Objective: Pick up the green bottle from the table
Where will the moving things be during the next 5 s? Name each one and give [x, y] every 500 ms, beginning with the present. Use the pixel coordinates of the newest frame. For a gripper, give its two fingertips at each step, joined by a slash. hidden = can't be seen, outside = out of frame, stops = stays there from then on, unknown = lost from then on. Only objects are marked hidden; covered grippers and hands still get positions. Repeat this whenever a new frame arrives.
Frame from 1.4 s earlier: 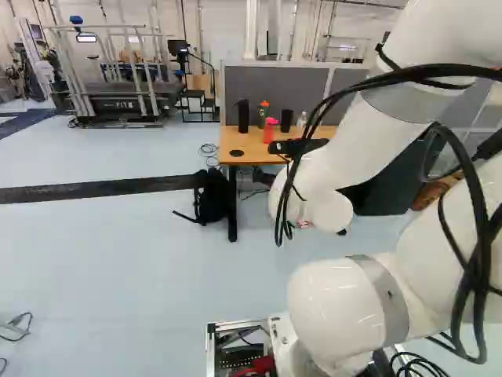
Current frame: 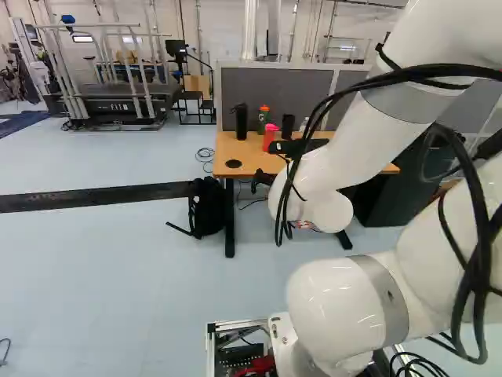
green bottle with orange cap: [264, 120] [263, 126] [263, 132] [263, 138] stops
robot's right gripper: [258, 169]/[292, 168] [258, 169]/[292, 168] [258, 169]/[292, 168] [258, 168]/[291, 167] [256, 156]/[289, 155] [256, 142]/[288, 141] [256, 128]/[287, 128] [255, 124]/[285, 124] [255, 124]/[284, 124] stops

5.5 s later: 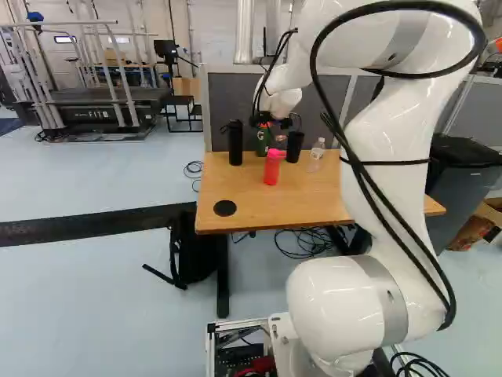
green bottle with orange cap: [263, 138] [263, 138] [263, 138] [263, 138] [264, 138] [265, 135] [265, 129] [266, 124] [268, 119] [270, 115] [273, 111]
robot's right gripper: [253, 125]/[278, 127] [251, 123]/[276, 124] [250, 128]/[273, 130] [252, 129]/[275, 131] [262, 131]/[264, 131] [262, 126]/[264, 126] [262, 121]/[265, 121] [263, 115]/[265, 116] [264, 110]/[266, 110] [266, 104]/[269, 105] [270, 98]/[273, 98]

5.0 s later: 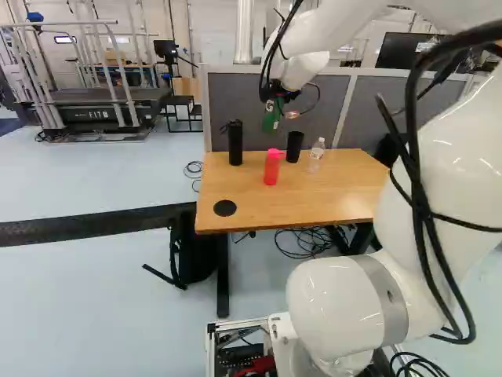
green bottle with orange cap: [273, 111] [274, 112] [275, 113] [276, 114] [277, 114] [277, 117] [277, 127] [277, 140] [278, 156] [280, 175] [281, 185]
robot's right gripper: [270, 98]/[273, 99] [272, 100]/[276, 100] [273, 100]/[276, 100] [273, 100]/[276, 100] [273, 100]/[276, 101] [273, 103]/[276, 104] [273, 112]/[276, 112] [272, 127]/[275, 127] [272, 145]/[275, 145] [272, 158]/[275, 158] [272, 166]/[275, 166]

